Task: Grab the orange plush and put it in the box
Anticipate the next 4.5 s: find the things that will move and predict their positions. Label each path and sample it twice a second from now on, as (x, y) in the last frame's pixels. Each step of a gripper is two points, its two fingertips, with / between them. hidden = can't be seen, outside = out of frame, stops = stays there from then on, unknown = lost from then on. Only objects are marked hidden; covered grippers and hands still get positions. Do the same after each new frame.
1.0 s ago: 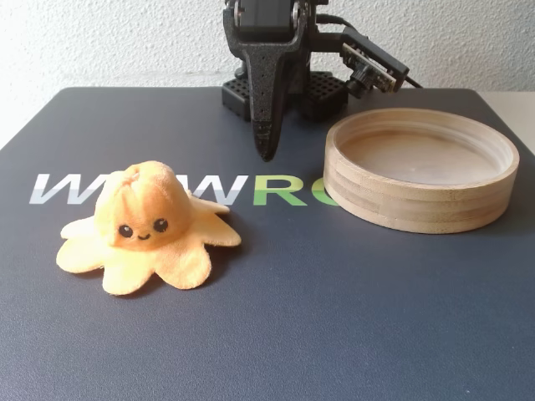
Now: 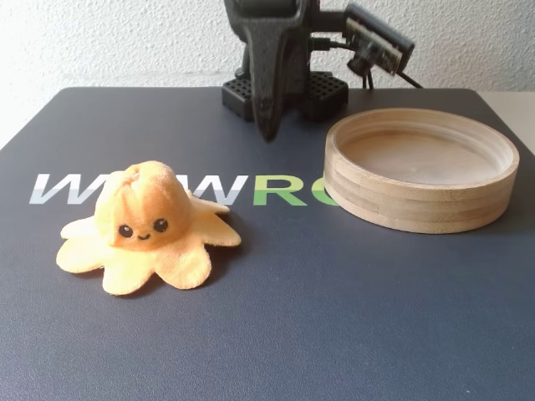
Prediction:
orange octopus plush: (148, 227) (148, 227) (146, 229) (264, 172) (381, 115) (450, 93) (447, 121) (444, 150) stops
black robot gripper: (267, 142)/(271, 140) (181, 138)/(222, 132) (46, 214)/(165, 190) (187, 163)/(265, 145) (328, 112)/(366, 100) (392, 86)/(405, 78) (341, 96)/(350, 90) (289, 105)/(296, 102) (275, 129)/(280, 127) (261, 154)/(264, 151)

